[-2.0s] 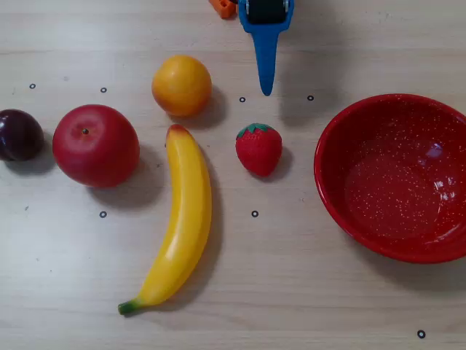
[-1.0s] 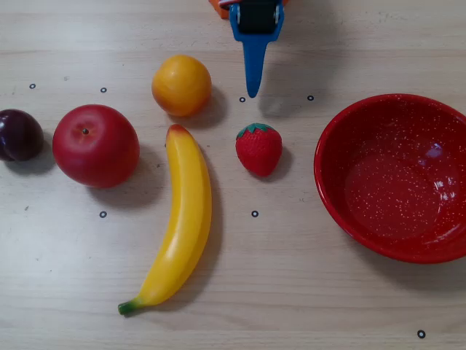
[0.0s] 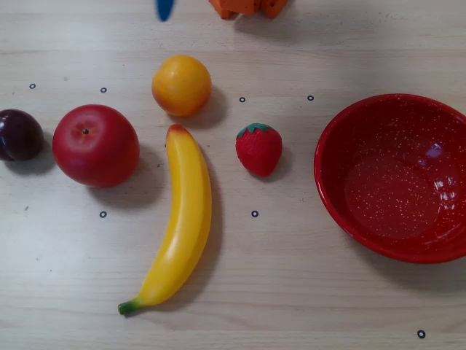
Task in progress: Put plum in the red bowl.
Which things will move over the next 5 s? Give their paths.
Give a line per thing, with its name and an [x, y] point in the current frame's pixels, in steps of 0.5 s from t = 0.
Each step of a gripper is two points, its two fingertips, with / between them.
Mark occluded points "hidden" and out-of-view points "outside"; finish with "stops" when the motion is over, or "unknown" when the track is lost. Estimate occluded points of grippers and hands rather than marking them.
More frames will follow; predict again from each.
blue gripper: [163, 20]/[167, 14] [53, 61]/[66, 39] [0, 109]/[24, 57] [0, 150]/[16, 84] [0, 171]/[22, 104] [4, 183]/[32, 116] [4, 187]/[34, 120] [0, 187]/[33, 119] [0, 186]/[26, 118] [0, 181]/[23, 117] [3, 175]/[23, 116]

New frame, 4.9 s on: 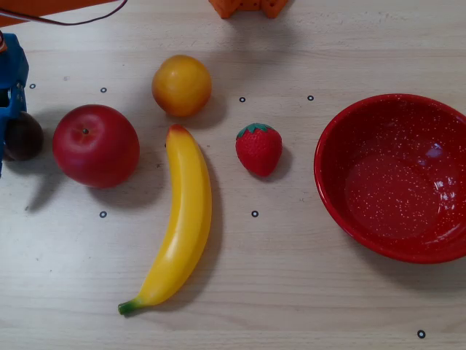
dark purple plum: [17, 135] [17, 129] [16, 129] hidden [146, 17] [272, 14] [396, 79] [417, 129] [406, 139] [395, 148] [419, 179]
blue gripper: [0, 178]/[23, 117] [10, 168]/[24, 114] [10, 167]/[23, 114] outside [148, 56]/[162, 18] [297, 41]/[272, 13] [437, 103]/[376, 79] [424, 135]/[369, 113] [356, 107]/[325, 92] [288, 80]/[281, 71] [257, 90]/[256, 84]

